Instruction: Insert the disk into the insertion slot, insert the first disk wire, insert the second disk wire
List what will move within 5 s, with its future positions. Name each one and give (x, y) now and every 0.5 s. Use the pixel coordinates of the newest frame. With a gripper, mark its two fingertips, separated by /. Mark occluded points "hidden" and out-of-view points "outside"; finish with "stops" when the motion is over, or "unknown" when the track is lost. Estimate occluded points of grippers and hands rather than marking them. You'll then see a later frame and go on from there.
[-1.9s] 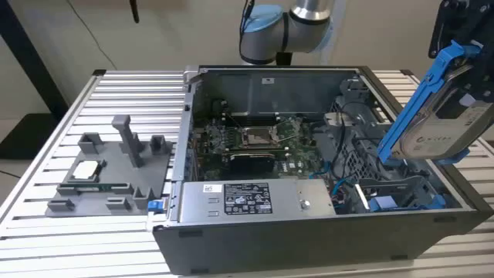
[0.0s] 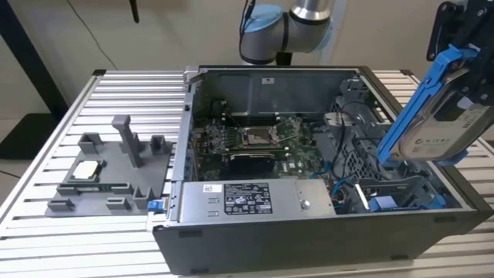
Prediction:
hard disk in blue caddy: (450, 111) (447, 115) (445, 118) (442, 121) (439, 125) (437, 129) (434, 133) (431, 137) (429, 141) (428, 143) (426, 145)
gripper: (431, 106)/(443, 118) (428, 109)/(441, 122) (426, 113)/(438, 125) (424, 116)/(435, 128) (421, 119)/(433, 132) (419, 123)/(430, 135) (417, 126)/(428, 138) (414, 131)/(425, 143) (412, 133)/(423, 146) (410, 136)/(420, 149) (408, 139)/(418, 152)

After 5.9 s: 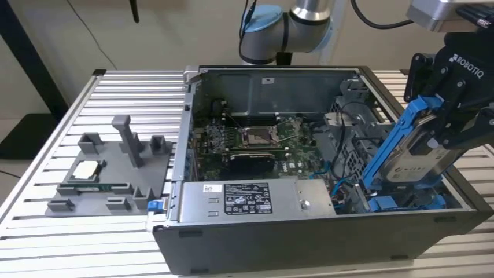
hard disk in blue caddy: (425, 148) (424, 148) (423, 150) (423, 151) (422, 153) (421, 155) (419, 158) (416, 162) (413, 167) (409, 171) (407, 174)
gripper: (408, 139)/(418, 152) (408, 140)/(418, 153) (407, 141)/(417, 154) (406, 143)/(416, 155) (407, 144)/(417, 156) (407, 146)/(417, 159) (405, 150)/(414, 163) (402, 154)/(411, 167) (399, 159)/(408, 172) (396, 163)/(404, 176) (394, 166)/(403, 178)

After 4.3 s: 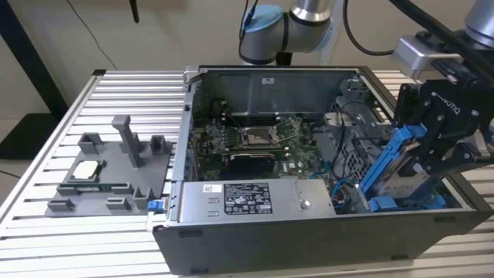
hard disk in blue caddy: (411, 169) (408, 173) (407, 175) (407, 175) (399, 185) (386, 201) (384, 204) stops

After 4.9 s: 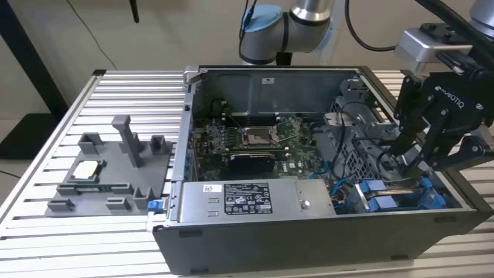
gripper: (397, 153)/(412, 173) (397, 152)/(411, 172) (395, 150)/(410, 170) (396, 148)/(410, 168) (397, 146)/(411, 166) (397, 145)/(411, 164) (395, 141)/(409, 160) (390, 135)/(403, 153) (387, 132)/(400, 150) (385, 133)/(397, 150) (384, 134)/(395, 152)

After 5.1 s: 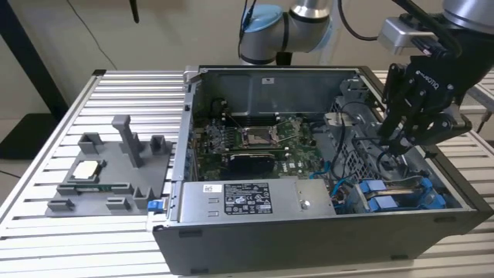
gripper: (384, 134)/(395, 151) (384, 136)/(391, 147) (386, 139)/(389, 144) (386, 140)/(389, 144) (387, 142)/(389, 146) (388, 144)/(391, 149) (388, 145)/(391, 149) (388, 145)/(391, 150) (388, 147)/(391, 151) (390, 149)/(393, 154) (393, 154)/(396, 159)

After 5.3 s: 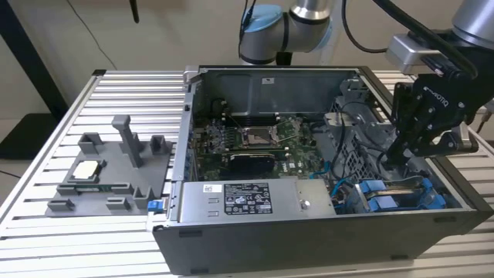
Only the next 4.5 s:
gripper: (395, 157)/(398, 162) (397, 160)/(400, 165) (399, 162)/(402, 167) (402, 165)/(405, 169) (403, 166)/(407, 171) (405, 167)/(409, 172) stops

